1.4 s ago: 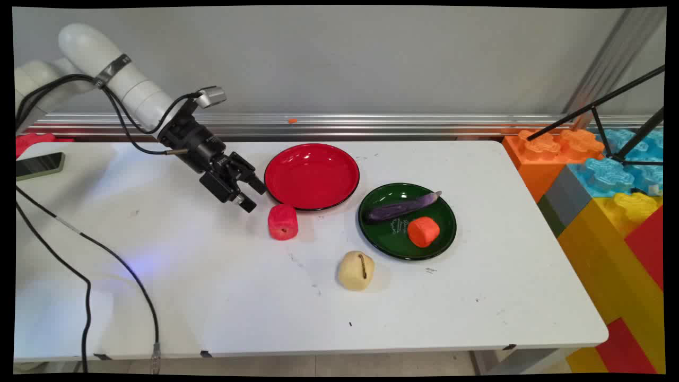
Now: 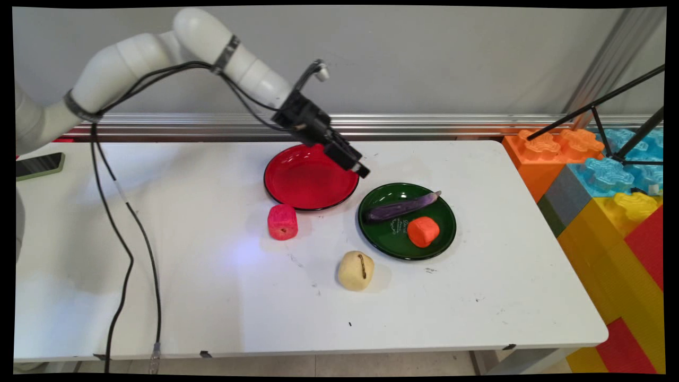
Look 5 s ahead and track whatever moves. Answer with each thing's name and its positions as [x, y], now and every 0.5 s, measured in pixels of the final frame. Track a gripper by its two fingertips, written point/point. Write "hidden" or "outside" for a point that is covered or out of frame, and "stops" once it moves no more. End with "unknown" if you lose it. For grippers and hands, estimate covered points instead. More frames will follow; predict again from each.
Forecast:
purple eggplant: [402, 208] [402, 208] [402, 208] [402, 208] [403, 208] [407, 206] [409, 197] [394, 191] [377, 185] [315, 206] [280, 227]
black robot gripper: [366, 175]/[360, 158] [388, 184]/[379, 168] [398, 197]/[388, 181] [399, 211]/[391, 195] [394, 219]/[387, 205] [394, 219]/[387, 207] [394, 211]/[388, 199] [376, 205]/[372, 191] [356, 198]/[353, 185] [286, 219]/[291, 206] [254, 240]/[260, 225]

